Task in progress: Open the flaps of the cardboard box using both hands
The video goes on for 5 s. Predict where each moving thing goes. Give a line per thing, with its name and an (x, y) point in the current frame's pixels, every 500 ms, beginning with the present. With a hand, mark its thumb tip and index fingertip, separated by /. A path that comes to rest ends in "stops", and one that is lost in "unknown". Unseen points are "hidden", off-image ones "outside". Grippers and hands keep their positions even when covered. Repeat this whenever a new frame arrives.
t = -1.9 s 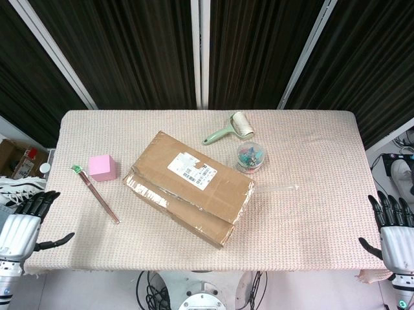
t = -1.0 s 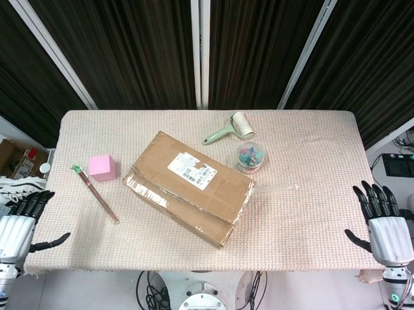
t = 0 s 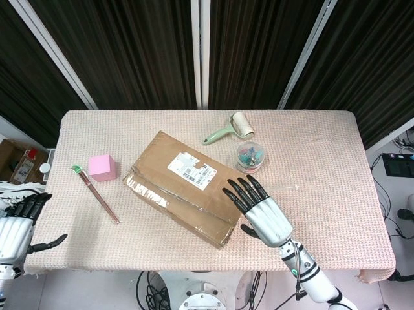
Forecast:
left robot hand: (67, 234)/(52, 194) (68, 234)/(53, 193) (67, 233)/(52, 193) (69, 234)/(55, 192) (75, 229)/(62, 188) (108, 201)/(106, 160) (172, 194)/(178, 161) (196, 189)/(206, 164) (196, 185)/(205, 165) (198, 183)/(202, 165) (194, 182)/(196, 160)
right robot hand: (241, 225)/(223, 189) (234, 223)/(216, 189) (237, 210)/(220, 175) (253, 180)/(243, 147) (282, 162)/(283, 126) (332, 166)/(352, 129) (375, 186)/(413, 155) (387, 189)/(413, 158) (389, 187)/(413, 157) (389, 186)/(413, 155) (386, 185)/(413, 153)

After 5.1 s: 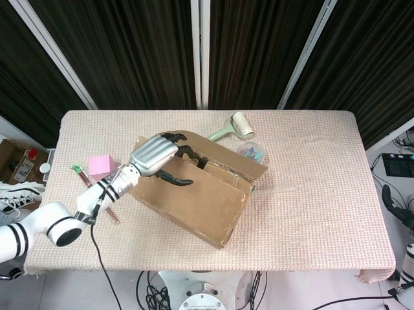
brown cardboard box: (189, 187) (188, 187) (185, 193) (185, 195) (187, 195) (187, 195) (187, 195) (186, 194) (184, 192) (182, 191) (181, 189)
left robot hand: (193, 181)/(195, 158) (168, 187)/(169, 156) (138, 194)/(139, 165) (128, 195)/(130, 163) (154, 193)/(158, 154) (171, 188)/(183, 147) (177, 192)/(194, 153) (182, 194)/(202, 158) (180, 191)/(199, 154) (161, 179)/(182, 132) (130, 154)/(144, 100)
right robot hand: (386, 185)/(413, 153) (376, 185)/(409, 151) (369, 186)/(403, 151) (368, 187)/(403, 152) (376, 189)/(410, 155) (385, 191)/(413, 158) (391, 192)/(413, 160) (393, 191)/(413, 160) (389, 192)/(413, 160) (387, 192)/(413, 159) (383, 192)/(412, 157)

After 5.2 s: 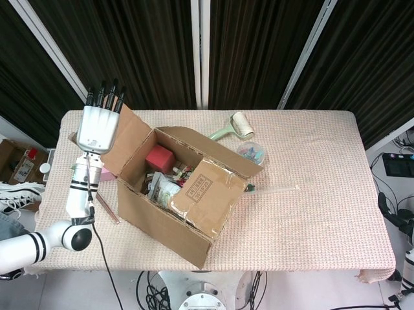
left robot hand: (118, 143)/(124, 88) (116, 148)/(96, 99) (50, 213)/(28, 166) (53, 242)/(35, 193) (53, 245)/(36, 197) (54, 245)/(38, 196) (58, 241)/(42, 193) (65, 240)/(51, 191) (71, 241)/(60, 192) (73, 243)/(62, 193) (71, 242)/(57, 194)
right robot hand: (380, 192)/(411, 156) (338, 189)/(353, 150) (257, 174)/(240, 139) (201, 172)/(180, 151) (181, 184)/(169, 168) (183, 185)/(175, 172) (195, 181)/(188, 170) (219, 187)/(211, 174) (244, 203)/(235, 189) (293, 219)/(273, 200) (338, 219)/(323, 191)

